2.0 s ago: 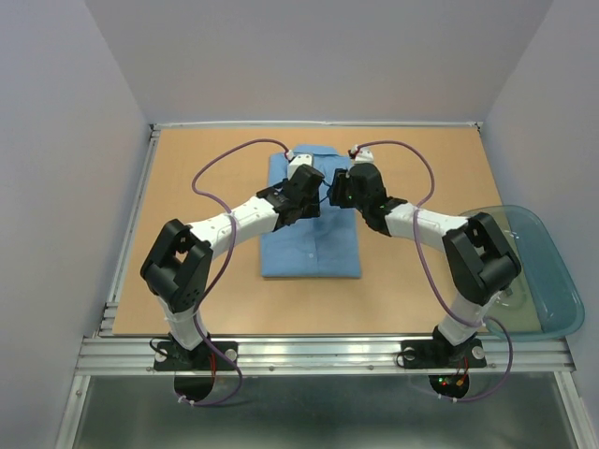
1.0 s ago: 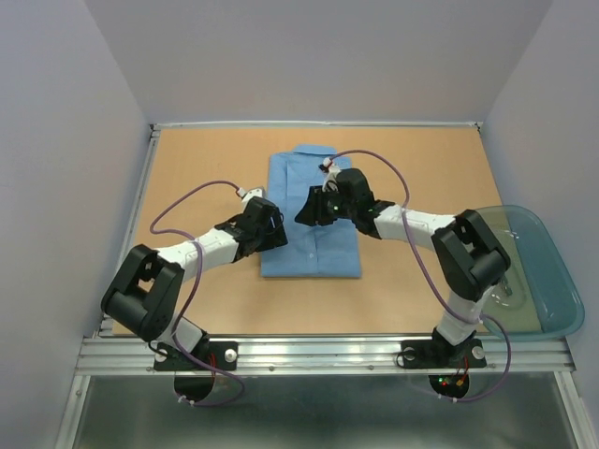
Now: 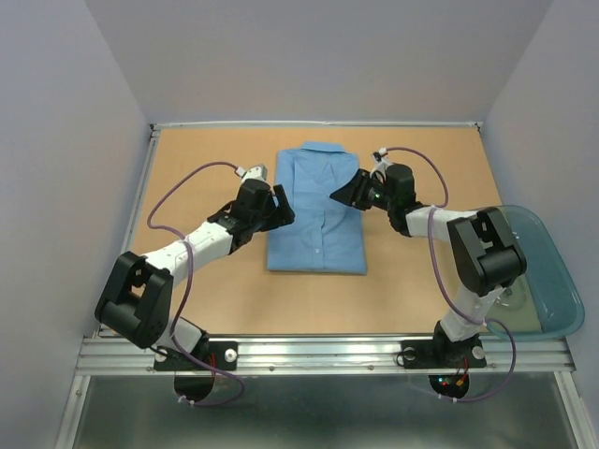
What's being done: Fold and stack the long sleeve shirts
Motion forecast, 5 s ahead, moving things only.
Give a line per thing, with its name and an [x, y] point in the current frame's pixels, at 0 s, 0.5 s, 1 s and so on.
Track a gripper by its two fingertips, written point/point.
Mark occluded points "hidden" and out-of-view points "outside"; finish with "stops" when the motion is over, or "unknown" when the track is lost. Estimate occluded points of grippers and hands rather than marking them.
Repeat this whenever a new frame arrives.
light blue collared shirt: [317, 210] [319, 208] [319, 208] [319, 208] [321, 208] [321, 208] [321, 205] [323, 200] stops
robot's left gripper: [272, 220]/[293, 214] [282, 219]/[299, 214] [276, 212]/[298, 205] [279, 256]/[293, 250] [279, 251]/[295, 243] [286, 252]/[293, 249] [285, 252]/[286, 252] [279, 244]/[283, 242] [254, 212]/[276, 203] [242, 232]/[267, 224] [250, 222]/[275, 215]
robot's right gripper: [330, 195]/[336, 197] [342, 213]/[347, 216] [347, 211]/[353, 213] [340, 260]/[346, 262] [338, 255]/[343, 256] [300, 260]/[304, 261] [334, 262]/[337, 264] [352, 258]/[356, 261] [339, 249]/[350, 249] [353, 195]/[361, 198] [352, 205]/[357, 208]

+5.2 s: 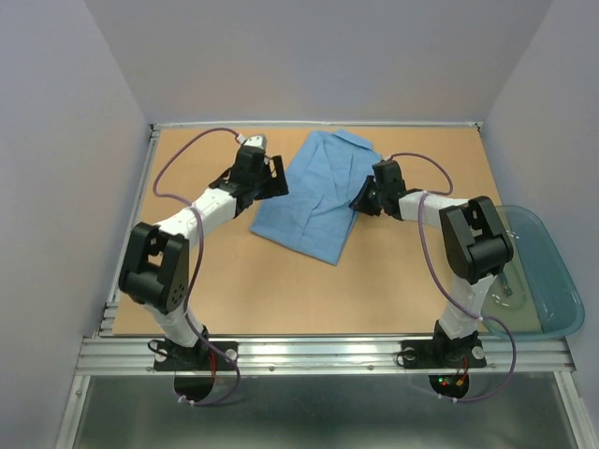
robot's left gripper: [262, 191]/[287, 187] [286, 175]/[308, 174] [289, 175]/[310, 173] [288, 175]/[309, 172] [285, 161]/[309, 158] [282, 167]/[305, 166] [282, 188]/[304, 186] [267, 167]/[293, 163] [229, 214]/[256, 203] [233, 246]/[257, 231] [243, 256]/[262, 237]
robot's right gripper: [351, 205]/[353, 207] [349, 205]/[349, 205] [352, 211]/[352, 211] [356, 213]/[356, 213] [354, 198]/[364, 203] [327, 206]/[334, 210] [333, 230]/[339, 234] [328, 236]/[342, 231] [319, 265]/[330, 249] [322, 258]/[324, 255] [307, 266]/[307, 266]

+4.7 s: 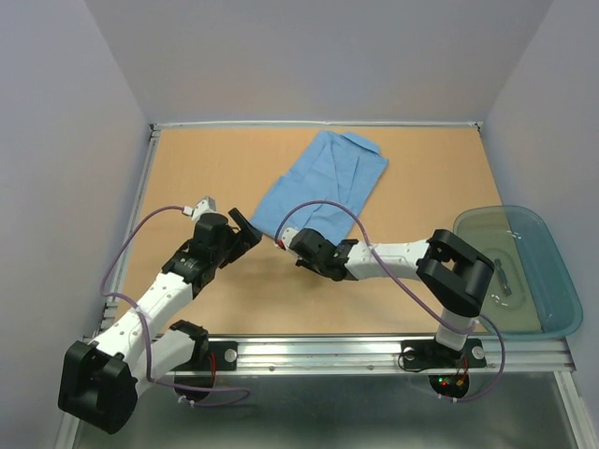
light blue collared shirt: [321, 197] [316, 205] [312, 209] [311, 210] [306, 208] [300, 218] [293, 227] [287, 233] [283, 239] [281, 245] [284, 244]
robot's left gripper: [237, 249]/[259, 233] [246, 254]/[263, 234] [259, 251]/[274, 233] [268, 247]/[279, 235] [267, 234]/[269, 233] [255, 240]/[257, 239] [247, 245]/[249, 244] [242, 244]/[245, 243] [244, 237]/[246, 236] [251, 235]/[253, 235] [250, 233]/[253, 233]
robot's right gripper: [322, 258]/[322, 258] [301, 269]/[301, 269] [286, 268]/[286, 268] [284, 270]/[284, 270] [278, 266]/[287, 259] [295, 241]/[299, 240] [292, 246]/[295, 245] [275, 241]/[276, 241] [257, 261]/[258, 261] [247, 265]/[247, 265] [258, 253]/[264, 251]

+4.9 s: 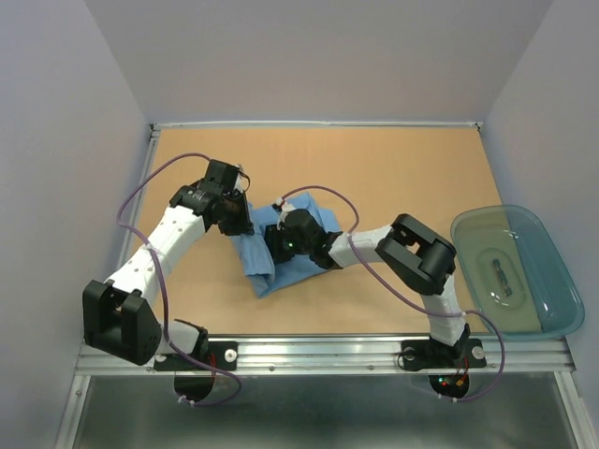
light blue collared shirt: [284, 244] [285, 244] [285, 245] [286, 245] [286, 244] [287, 244] [287, 245] [287, 245] [288, 244] [289, 243] [297, 237]
robot's left gripper: [250, 233]/[253, 232] [250, 232]/[253, 231] [266, 237]/[269, 237] [278, 237]/[281, 237] [273, 230]/[275, 229] [279, 235]/[281, 234] [283, 234]/[292, 233] [292, 212]/[318, 204] [254, 199]/[279, 188] [228, 224]/[253, 213] [227, 234]/[252, 223]
robot's right gripper: [255, 258]/[260, 257] [290, 234]/[297, 234] [307, 243]/[313, 243] [306, 243]/[313, 243] [307, 243]/[314, 243] [307, 242]/[314, 243] [307, 240]/[315, 240] [320, 213]/[335, 214] [301, 233]/[316, 231] [295, 231]/[298, 231] [303, 222]/[303, 222]

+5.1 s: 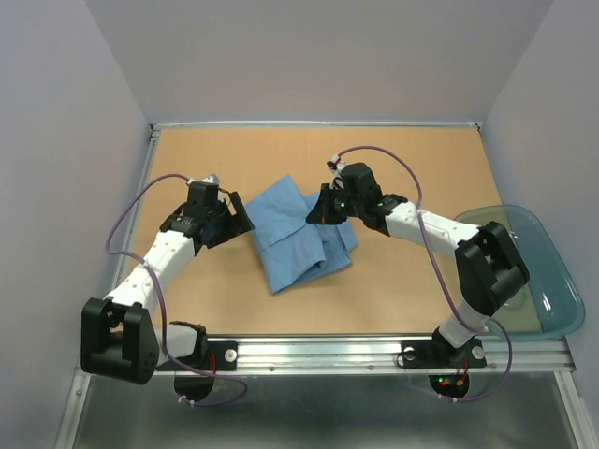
light blue collared shirt: [300, 235] [312, 235] [314, 234] [315, 234] [315, 233] [320, 232] [323, 232] [324, 232] [324, 231] [324, 228] [330, 227]
robot's left gripper: [228, 237]/[253, 226] [242, 244]/[262, 234] [252, 237]/[270, 227] [265, 236]/[278, 228] [277, 234]/[279, 233] [276, 234]/[277, 233] [262, 238]/[280, 229] [289, 242]/[304, 239] [296, 258]/[311, 257] [309, 269]/[318, 269] [309, 269]/[325, 269]
robot's right gripper: [307, 220]/[307, 220] [326, 230]/[326, 230] [332, 231]/[332, 231] [334, 231]/[334, 231] [334, 230]/[334, 230] [341, 225]/[341, 225] [345, 227]/[353, 229] [344, 210]/[354, 212] [349, 258]/[350, 258] [353, 252]/[353, 252] [367, 244]/[369, 245]

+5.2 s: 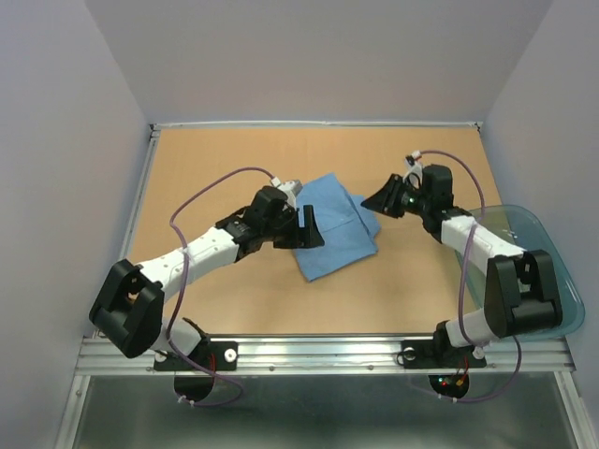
light blue collared shirt: [332, 226] [332, 227] [328, 227] [327, 228] [326, 226] [325, 224] [324, 224] [320, 223] [318, 235] [318, 241] [318, 241]
robot's left gripper: [301, 242]/[323, 241] [294, 229]/[312, 223] [290, 229]/[306, 222] [292, 202]/[308, 196] [284, 210]/[297, 202] [278, 208]/[296, 199] [285, 173]/[309, 182] [296, 191]/[301, 194] [279, 227]/[279, 227] [270, 238]/[283, 230] [264, 250]/[281, 241]
robot's right gripper: [360, 204]/[364, 206] [326, 200]/[329, 203] [341, 197]/[344, 199] [314, 168]/[316, 169] [318, 186]/[321, 188] [330, 168]/[337, 172] [336, 228]/[349, 232] [336, 236]/[350, 241] [334, 224]/[348, 226] [336, 204]/[350, 204] [327, 230]/[338, 231]

